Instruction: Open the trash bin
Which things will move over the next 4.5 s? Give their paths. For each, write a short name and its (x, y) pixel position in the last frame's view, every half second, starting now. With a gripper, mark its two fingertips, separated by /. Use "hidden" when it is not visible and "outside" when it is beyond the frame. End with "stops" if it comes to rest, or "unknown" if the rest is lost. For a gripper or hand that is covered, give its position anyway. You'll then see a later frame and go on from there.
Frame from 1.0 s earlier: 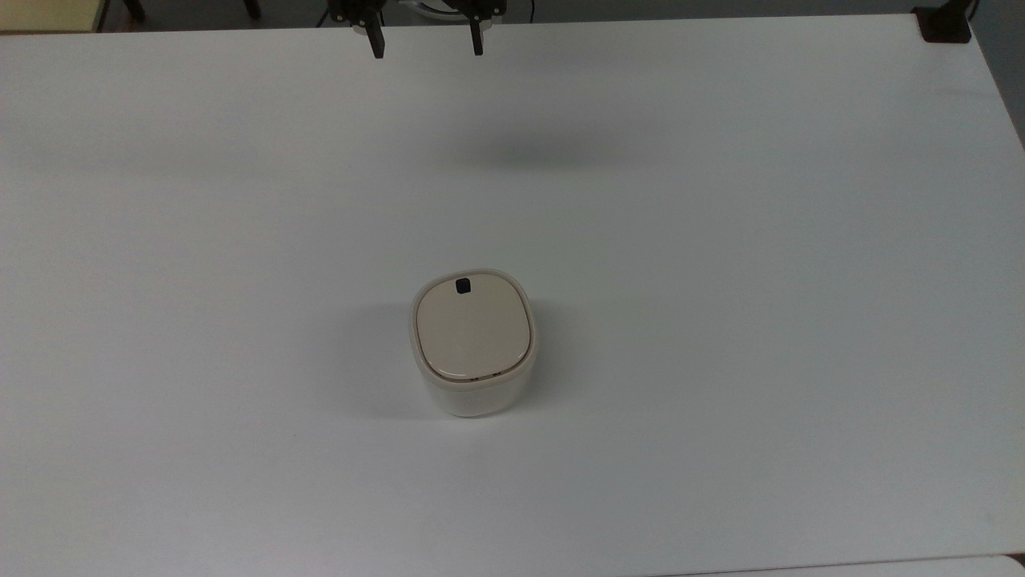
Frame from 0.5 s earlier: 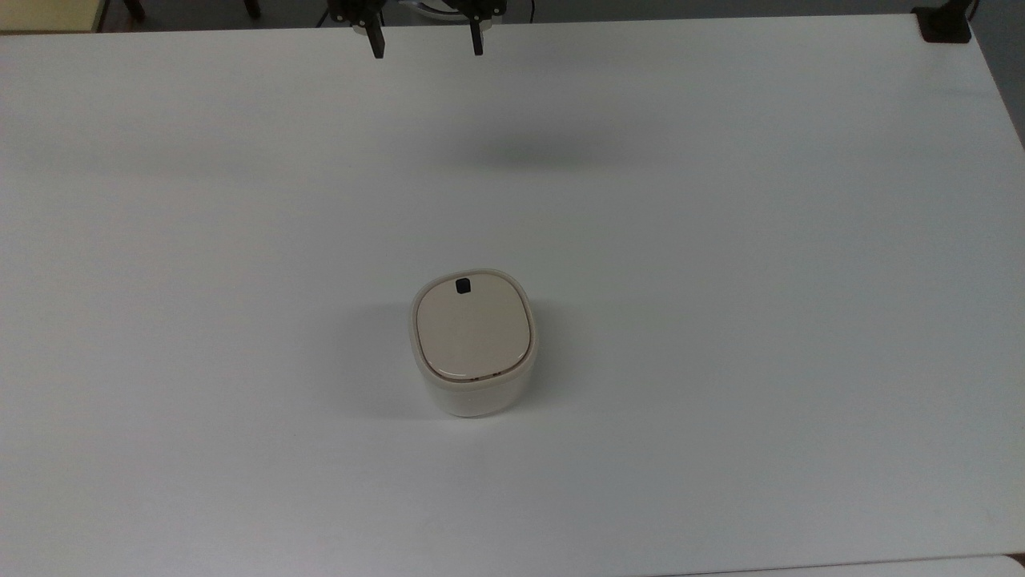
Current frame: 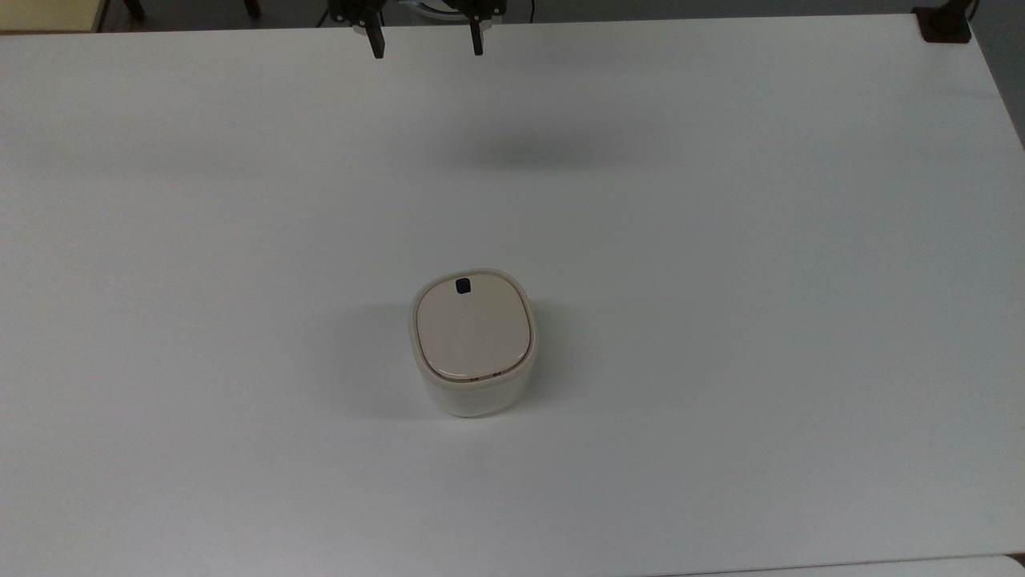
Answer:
gripper: (385, 53)/(476, 50) (384, 62)/(474, 48) (408, 118)/(444, 112) (431, 221)/(432, 221) (471, 282)/(472, 282) (467, 298)/(468, 298) (453, 288)/(463, 289) (405, 196)/(480, 208) (390, 93)/(477, 109) (377, 51)/(466, 61)

